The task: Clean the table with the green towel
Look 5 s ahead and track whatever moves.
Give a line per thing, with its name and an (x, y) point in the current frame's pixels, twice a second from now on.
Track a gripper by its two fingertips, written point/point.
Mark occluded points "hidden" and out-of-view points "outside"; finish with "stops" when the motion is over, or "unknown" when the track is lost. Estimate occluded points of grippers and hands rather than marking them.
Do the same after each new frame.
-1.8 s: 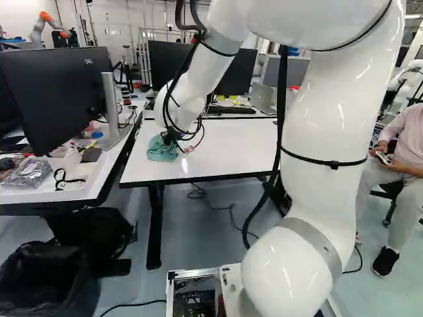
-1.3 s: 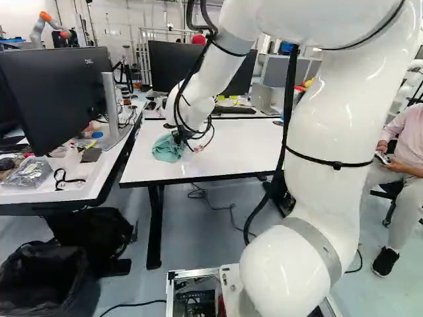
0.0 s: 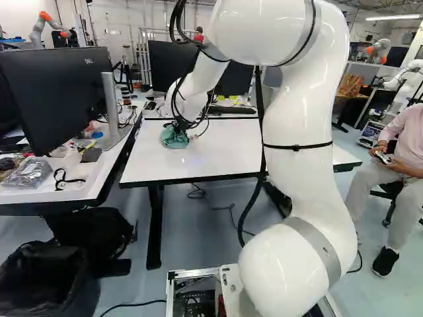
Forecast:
green towel: (174, 137) (169, 138) (165, 141) (162, 146) (162, 150) (164, 151) (167, 153) (173, 155) (177, 153) (177, 147) (173, 143)
robot's right gripper: (177, 134)/(180, 134) (168, 135)/(171, 134) (162, 139)/(165, 138) (160, 144)/(163, 144) (162, 148)/(165, 148) (166, 143)/(169, 143) (177, 144)/(180, 144) (186, 147)/(189, 147) (186, 146)/(189, 145) (180, 135)/(183, 134) (169, 132)/(172, 132)

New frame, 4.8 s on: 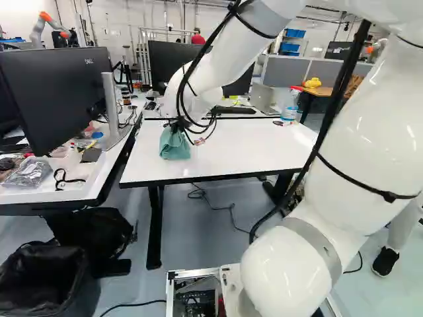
robot's right gripper: (173, 133)/(176, 133) (166, 131)/(169, 130) (166, 130)/(169, 130) (168, 129)/(171, 128) (170, 129)/(173, 128) (171, 135)/(174, 134) (171, 141)/(174, 141) (172, 142)/(174, 141) (172, 143)/(175, 142) (173, 146)/(175, 145) (174, 147)/(177, 146)

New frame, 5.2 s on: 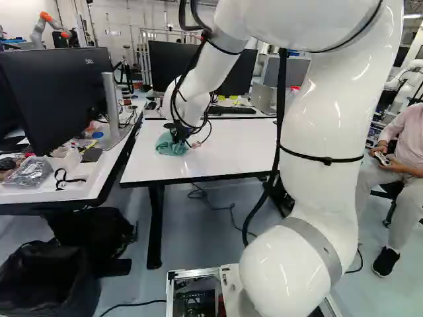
green towel: (172, 144) (176, 140) (176, 137) (171, 137) (164, 141) (158, 145) (159, 148) (167, 147) (172, 143) (173, 138) (170, 136)
robot's right gripper: (177, 146)/(180, 145) (183, 142)/(186, 141) (181, 137)/(183, 137) (172, 137)/(174, 137) (164, 141)/(167, 140) (161, 146)/(163, 145) (164, 150)/(167, 150) (174, 148)/(177, 147) (178, 143)/(181, 142) (179, 138)/(182, 137) (172, 136)/(175, 136)

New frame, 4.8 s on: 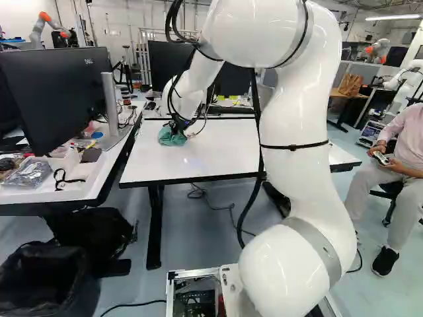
green towel: (172, 135) (166, 139) (162, 142) (163, 144) (165, 147) (171, 148) (178, 149) (185, 150) (188, 149) (198, 147) (209, 145)
robot's right gripper: (175, 136)/(178, 136) (167, 138)/(170, 138) (165, 143)/(167, 143) (168, 148)/(171, 147) (169, 145)/(172, 144) (179, 140)/(181, 140) (189, 142)/(192, 141) (196, 143)/(198, 143) (196, 141)/(199, 141) (207, 136)/(210, 136) (217, 135)/(220, 135)

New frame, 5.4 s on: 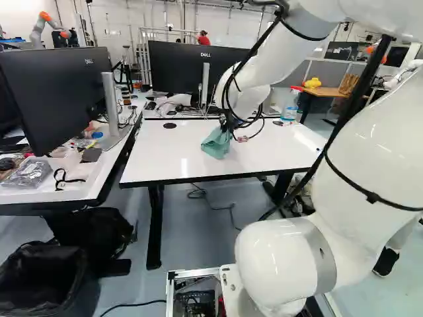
green towel: (217, 143) (223, 139) (225, 138) (225, 139) (226, 141) (227, 142) stops
robot's right gripper: (223, 133)/(226, 133) (229, 129)/(232, 129) (231, 128)/(234, 128) (232, 130)/(235, 130) (232, 131)/(235, 131) (227, 130)/(240, 131) (222, 129)/(247, 130) stops

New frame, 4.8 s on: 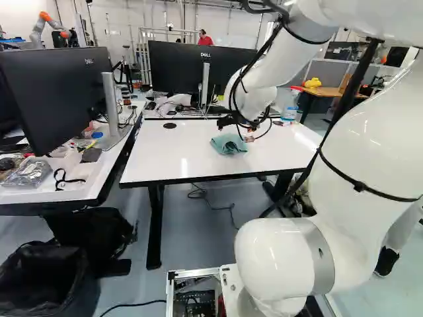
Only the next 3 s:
robot's right gripper: (221, 130)/(247, 131) (220, 132)/(246, 133) (219, 135)/(245, 136) (218, 139)/(245, 139) (217, 142)/(245, 142) stops

